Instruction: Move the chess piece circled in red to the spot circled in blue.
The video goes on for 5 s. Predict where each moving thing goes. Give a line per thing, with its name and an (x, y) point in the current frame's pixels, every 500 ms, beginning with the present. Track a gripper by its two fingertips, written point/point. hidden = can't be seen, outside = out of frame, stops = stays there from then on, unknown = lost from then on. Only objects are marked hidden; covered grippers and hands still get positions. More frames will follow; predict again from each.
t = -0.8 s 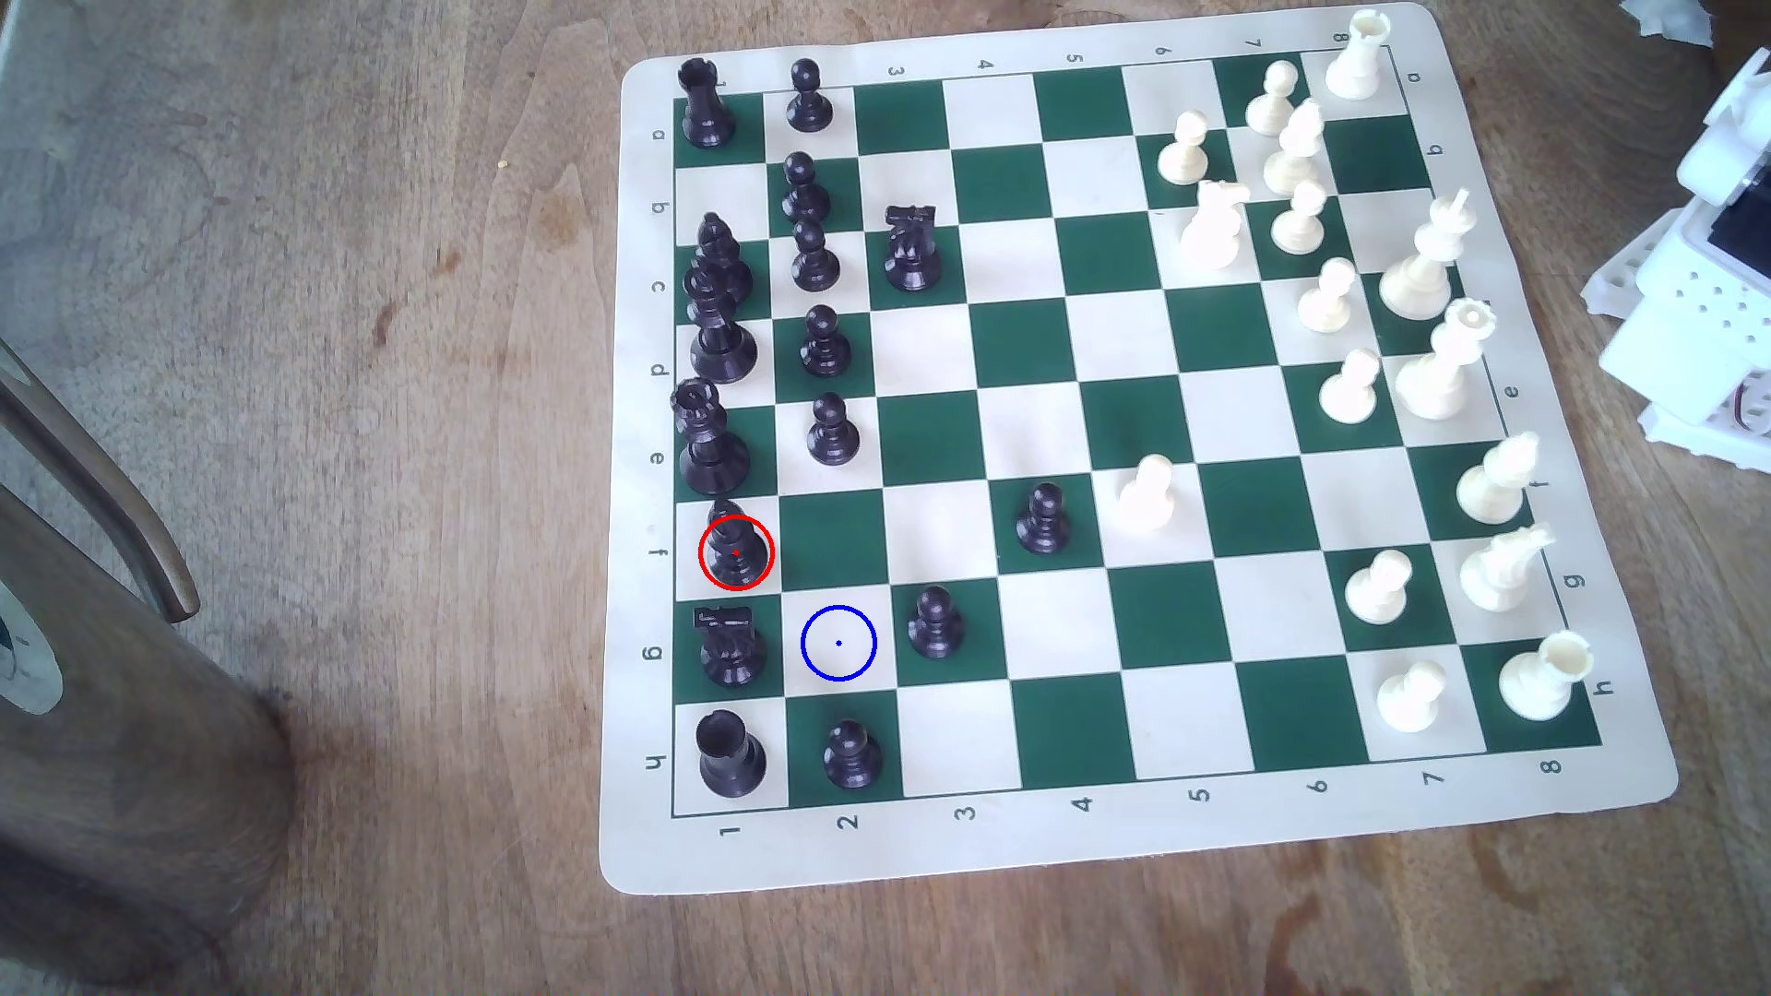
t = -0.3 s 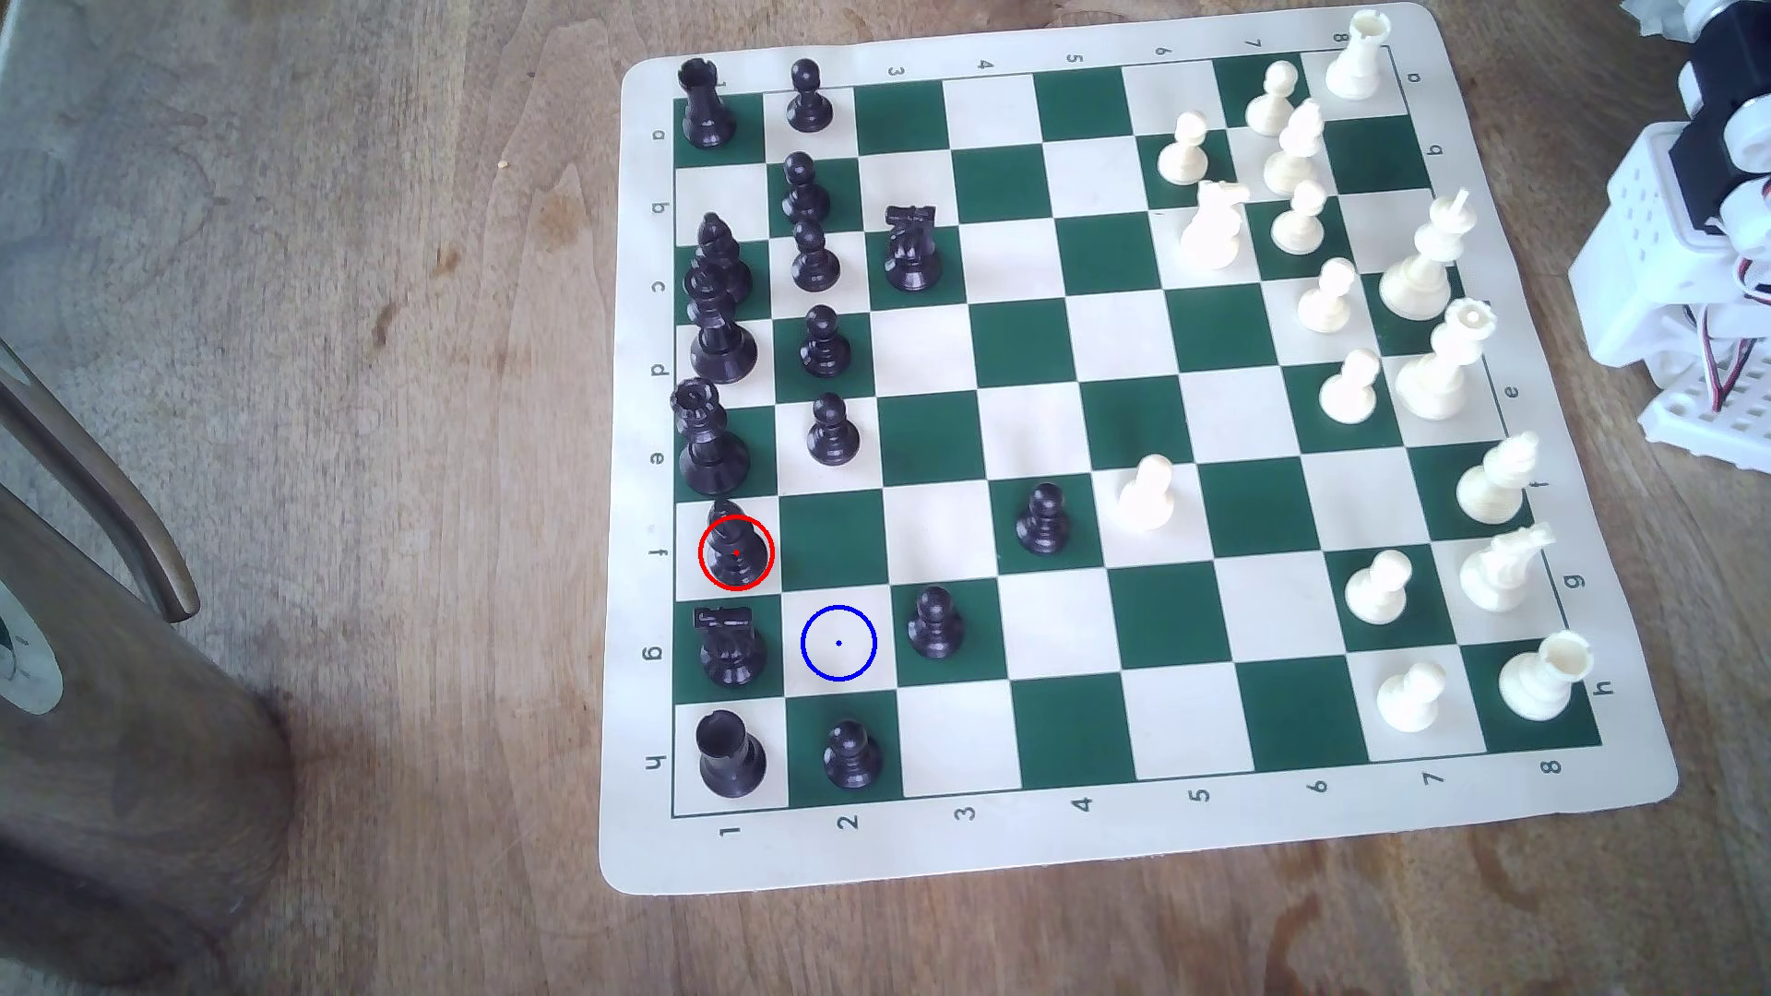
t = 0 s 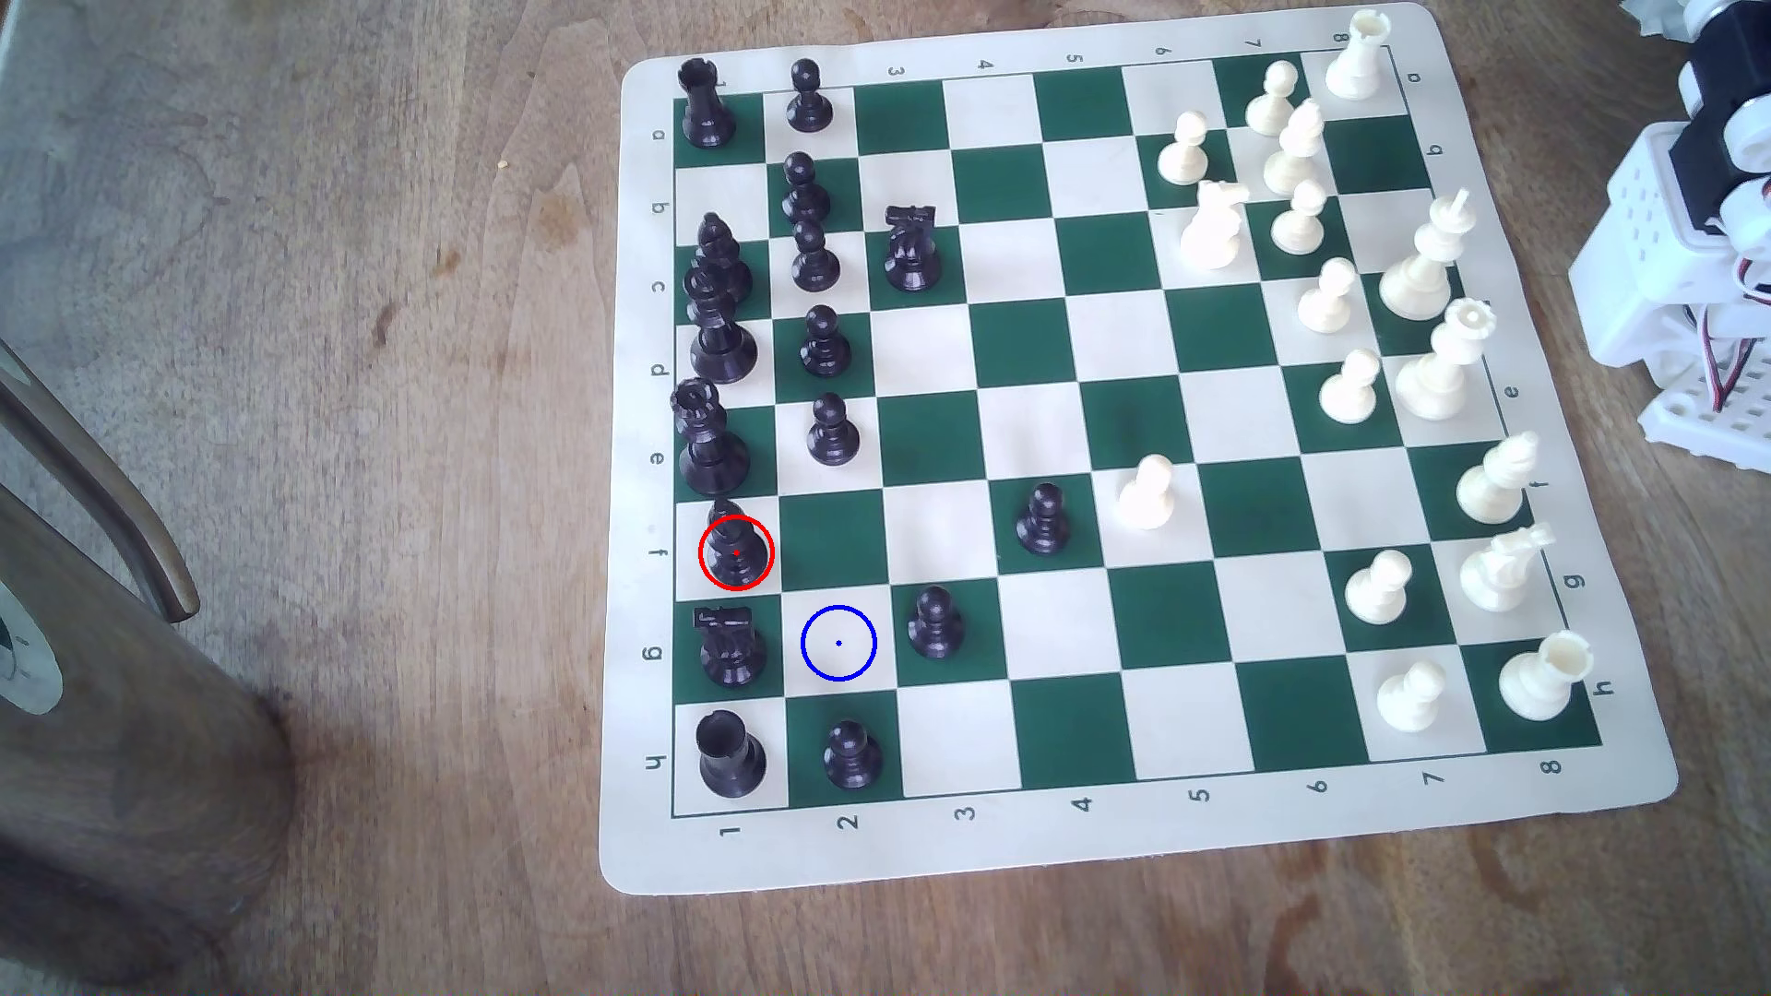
black bishop: (733, 545) (733, 545) (733, 545) (733, 545) (733, 545) (733, 545) (733, 545) (723, 532) (704, 510) (757, 532) (858, 584)
gripper: outside outside (1115, 112)/(1115, 108) (973, 365)/(969, 345) (833, 495)/(833, 477) (752, 524)/(754, 479) (724, 549)/(727, 506) (710, 549)/(714, 514) (713, 553)/(715, 532) (706, 432)/(708, 410) (840, 611)/(837, 587)

